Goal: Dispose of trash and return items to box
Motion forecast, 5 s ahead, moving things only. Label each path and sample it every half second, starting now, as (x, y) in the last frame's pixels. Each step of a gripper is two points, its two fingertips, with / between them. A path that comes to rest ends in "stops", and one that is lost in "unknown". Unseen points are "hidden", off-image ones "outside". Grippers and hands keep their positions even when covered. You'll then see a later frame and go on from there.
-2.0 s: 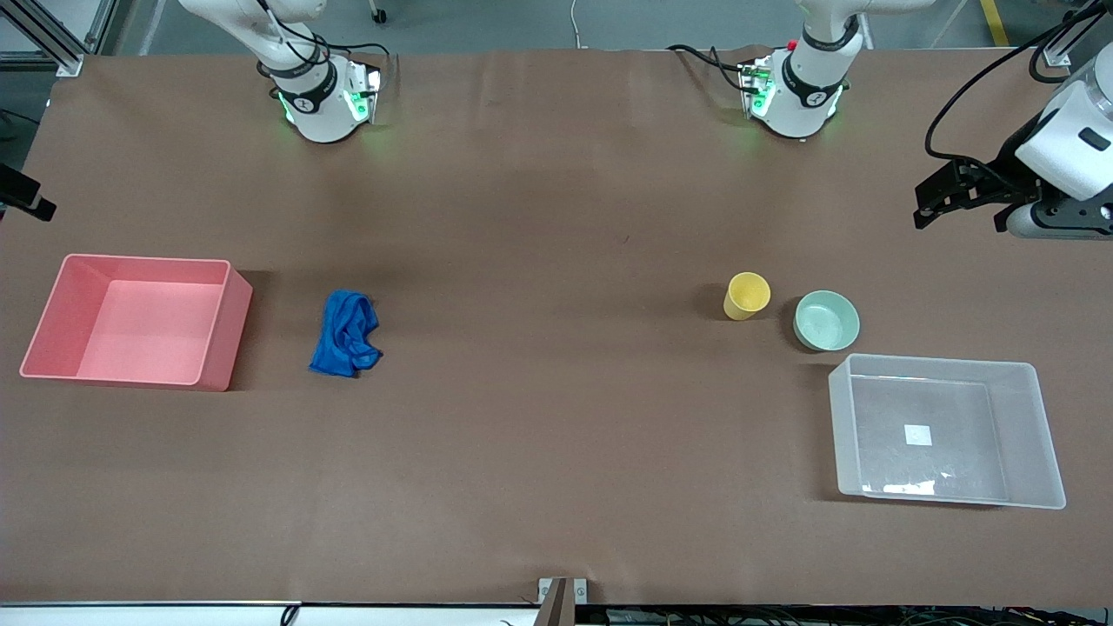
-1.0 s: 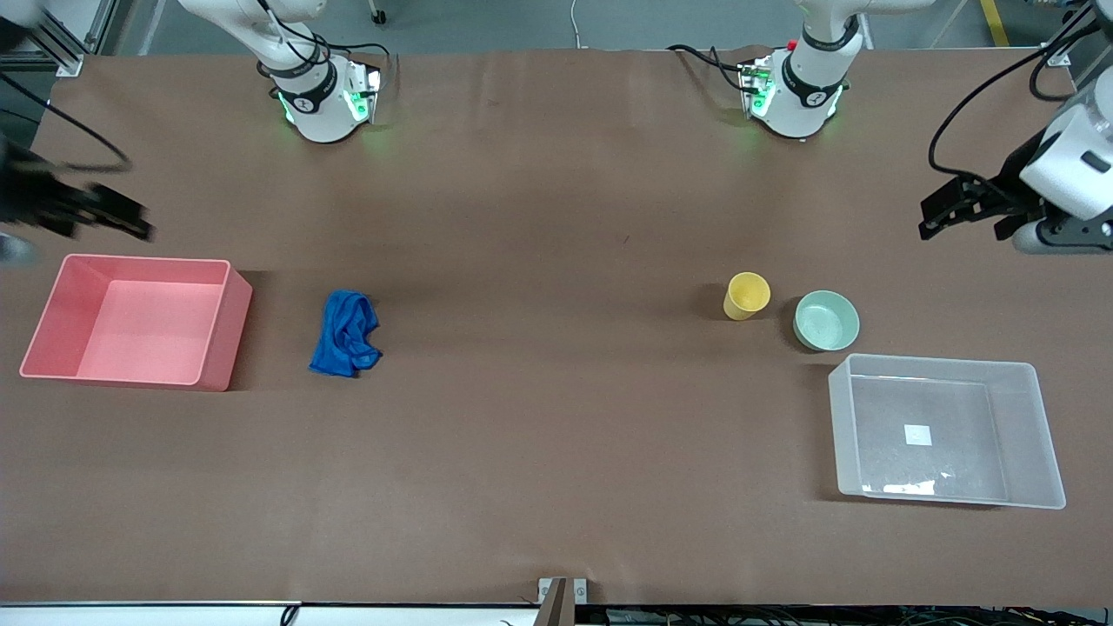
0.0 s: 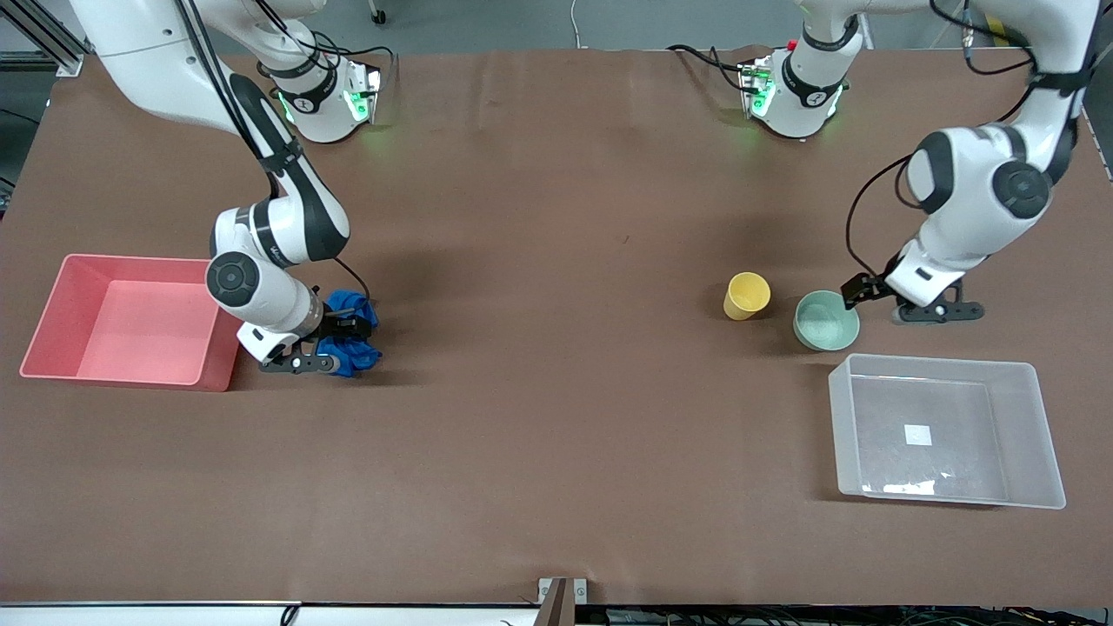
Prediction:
blue cloth: (346, 334) (346, 334) (345, 333) (268, 310) (154, 280) (170, 305) (180, 320) stops
pale green bowl: (826, 320) (826, 320) (827, 320) (842, 310) (869, 303) (899, 372) (901, 406) (888, 407) stops
robot's left gripper: (848, 307)/(896, 305) (831, 317)/(875, 316) (837, 327)/(860, 327) (861, 312)/(863, 312) (899, 307)/(901, 307) (938, 388)/(941, 388) (922, 413)/(923, 413) (910, 408)/(917, 408) (923, 419)/(965, 419) (913, 356)/(973, 361) (836, 272)/(894, 276)
robot's right gripper: (317, 337)/(362, 335) (319, 336)/(362, 335) (333, 338)/(349, 338) (278, 319)/(286, 320) (114, 281)/(123, 281) (134, 313)/(141, 313) (149, 322)/(180, 321) (53, 298)/(109, 301) outside/(45, 241) outside/(42, 210) outside/(29, 206)

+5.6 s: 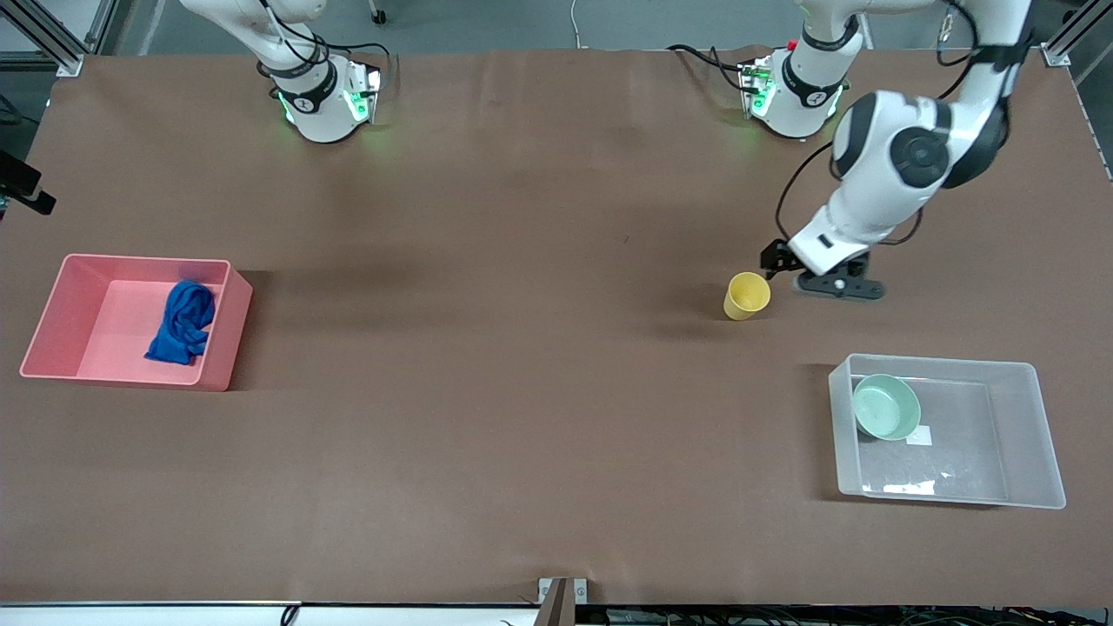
yellow cup: (746, 296) (746, 296) (743, 294) (799, 310) (892, 363) (904, 401) (889, 407) stops
robot's left gripper: (768, 277)/(817, 284) (744, 293)/(780, 299) (757, 298)/(760, 298) (811, 314)/(813, 315) (914, 369)/(916, 369) (925, 408)/(927, 408) (904, 407)/(910, 407) (924, 424)/(967, 428) (936, 356)/(1003, 366) (904, 259)/(974, 265) (929, 236)/(1003, 241)

